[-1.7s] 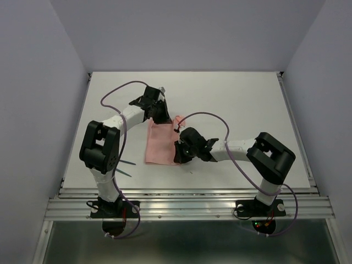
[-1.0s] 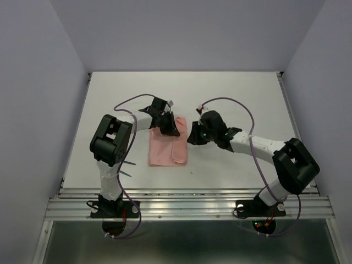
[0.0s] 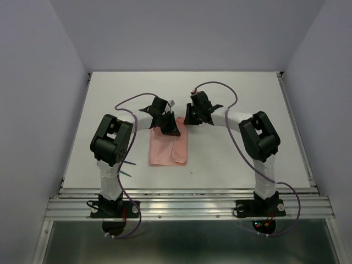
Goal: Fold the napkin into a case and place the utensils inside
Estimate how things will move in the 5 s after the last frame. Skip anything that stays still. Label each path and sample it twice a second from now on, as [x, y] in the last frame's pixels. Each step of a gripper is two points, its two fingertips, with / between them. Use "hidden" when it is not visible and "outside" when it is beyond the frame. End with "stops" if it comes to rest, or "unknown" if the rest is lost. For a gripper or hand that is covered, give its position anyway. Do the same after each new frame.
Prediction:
robot's left gripper: [180, 135]/[180, 135] [176, 130]/[176, 130] [168, 128]/[168, 128] [168, 128]/[168, 128] [169, 128]/[169, 128] [169, 128]/[169, 128] [169, 128]/[169, 128] [170, 128]/[170, 128] [170, 128]/[170, 128] [166, 131]/[167, 131] [169, 137]/[169, 137]
robot's right gripper: [184, 123]/[186, 123] [184, 123]/[186, 123] [185, 123]/[188, 123] [178, 121]/[182, 120] [175, 120]/[182, 118] [179, 122]/[182, 121] [180, 123]/[180, 123] [177, 123]/[177, 123] [176, 123]/[176, 123] [174, 124]/[174, 124] [172, 124]/[172, 124]

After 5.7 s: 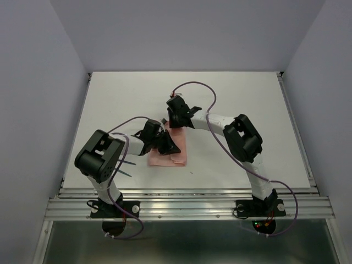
robot's left gripper: [180, 151]/[180, 151] [181, 151]/[181, 151] [181, 151]/[181, 151] [174, 141]/[174, 141] [173, 125]/[173, 125] [171, 127]/[171, 127] [168, 127]/[168, 127] [173, 120]/[173, 120] [171, 125]/[171, 125] [168, 124]/[168, 124] [168, 124]/[168, 124]
robot's right gripper: [171, 124]/[174, 124] [179, 111]/[179, 111] [178, 125]/[178, 125] [177, 125]/[177, 125] [176, 125]/[176, 125] [176, 125]/[176, 125] [176, 125]/[176, 125] [176, 125]/[176, 125] [176, 125]/[176, 125] [176, 125]/[176, 125] [179, 126]/[179, 126]

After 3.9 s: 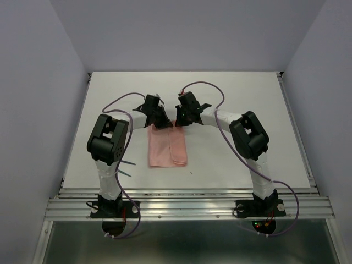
robot's left gripper: [172, 125]/[172, 125] [168, 124]/[168, 124] [168, 124]/[168, 124] [169, 124]/[169, 124] [169, 123]/[169, 123] [170, 123]/[170, 123] [170, 123]/[170, 123] [164, 106]/[167, 106] [143, 135]/[153, 131] [142, 139]/[151, 136] [147, 136]/[149, 135]
robot's right gripper: [176, 125]/[176, 125] [176, 125]/[176, 125] [178, 125]/[178, 125] [179, 151]/[179, 151] [178, 155]/[178, 155] [178, 161]/[178, 161] [174, 160]/[174, 160] [175, 160]/[175, 160] [177, 140]/[177, 140] [178, 116]/[178, 116] [178, 121]/[178, 121]

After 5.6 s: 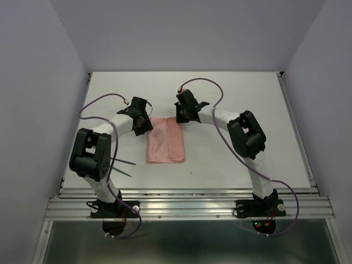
robot's left gripper: [144, 132]/[150, 130] [146, 127]/[151, 124] [148, 126]/[148, 126] [151, 125]/[151, 125] [157, 121]/[158, 120] [144, 124]/[152, 121] [148, 124]/[151, 123] [151, 123]/[151, 123] [157, 123]/[157, 123] [161, 121]/[161, 121] [164, 118]/[164, 118]

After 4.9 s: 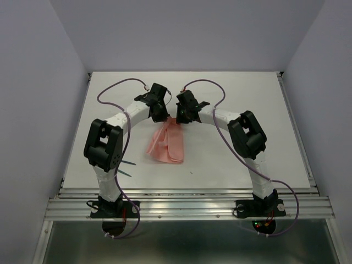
pink napkin: [168, 141] [164, 141] [164, 141] [163, 141] [164, 141] [166, 142] [167, 142] [170, 142] [173, 142] stops
robot's left gripper: [165, 120]/[165, 120] [157, 117]/[159, 117] [145, 120]/[151, 118] [148, 123]/[153, 121] [150, 122]/[150, 122] [155, 123]/[155, 123] [161, 120]/[161, 120] [170, 119]/[170, 119] [176, 122]/[176, 122] stops

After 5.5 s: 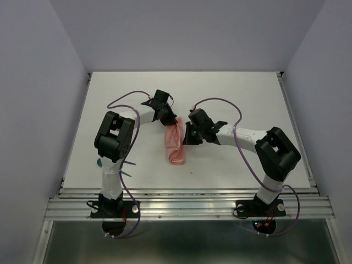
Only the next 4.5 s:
robot's right gripper: [183, 143]/[183, 143] [178, 149]/[178, 149] [179, 148]/[180, 148] [175, 160]/[175, 160] [177, 158]/[177, 158] [175, 162]/[175, 162] [175, 162]/[175, 162] [178, 160]/[178, 160] [176, 147]/[188, 147] [175, 147]/[188, 149]

